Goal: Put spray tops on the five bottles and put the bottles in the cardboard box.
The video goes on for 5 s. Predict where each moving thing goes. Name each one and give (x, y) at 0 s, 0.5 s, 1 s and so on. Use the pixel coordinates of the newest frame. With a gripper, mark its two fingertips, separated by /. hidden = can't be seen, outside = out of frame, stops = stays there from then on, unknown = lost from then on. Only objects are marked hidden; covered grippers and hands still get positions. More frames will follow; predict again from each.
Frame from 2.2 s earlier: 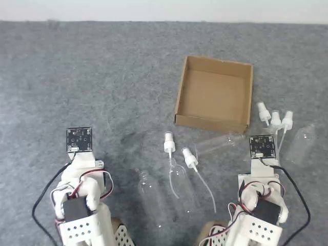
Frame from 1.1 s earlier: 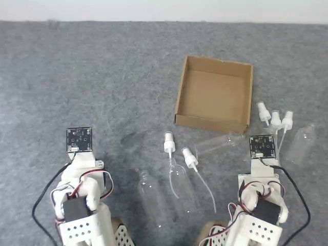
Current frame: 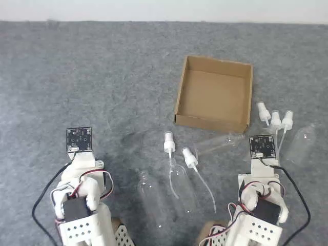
clear plastic bottle: (258, 145) (258, 145) (258, 145) (258, 145) (258, 145) (258, 145) (258, 145) (259, 142) (260, 136) stops
right gripper: (251, 173)/(256, 174) (251, 173)/(256, 174) (251, 173)/(256, 174) (251, 173)/(256, 174) (251, 173)/(256, 174) (251, 173)/(256, 174) (251, 173)/(256, 174) (253, 170)/(258, 170) (260, 159)/(266, 159) (273, 143)/(281, 144) (281, 128)/(296, 129)

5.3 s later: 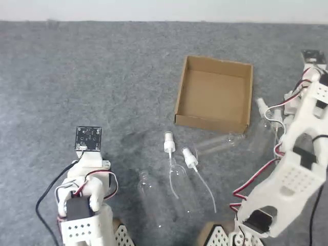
white spray top with tube: (285, 134) (285, 134) (291, 128) (250, 105) (150, 113) (151, 133) (152, 140) stops
right gripper: (281, 126)/(299, 126) (284, 124)/(294, 124) (290, 115)/(299, 116) (243, 92)/(252, 91) (144, 102)/(153, 99) (142, 118)/(154, 114) (154, 112)/(168, 108) (200, 101)/(214, 98) (258, 103)/(273, 102) (277, 115)/(291, 116) (272, 119)/(286, 120)

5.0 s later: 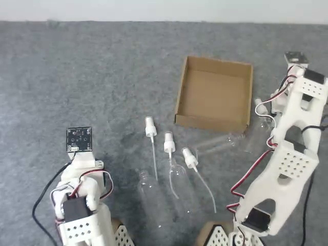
white spray top with tube: (277, 132) (278, 132) (281, 127) hidden hidden (153, 134) (148, 135) (121, 134) (114, 134) stops
right gripper: (272, 119)/(286, 120) (274, 120)/(283, 121) (273, 114)/(282, 115) (246, 114)/(255, 113) (200, 116)/(208, 113) (145, 123)/(152, 119) (139, 125)/(149, 120) (142, 123)/(154, 118) (196, 107)/(210, 103) (230, 102)/(245, 100) (244, 107)/(258, 105)

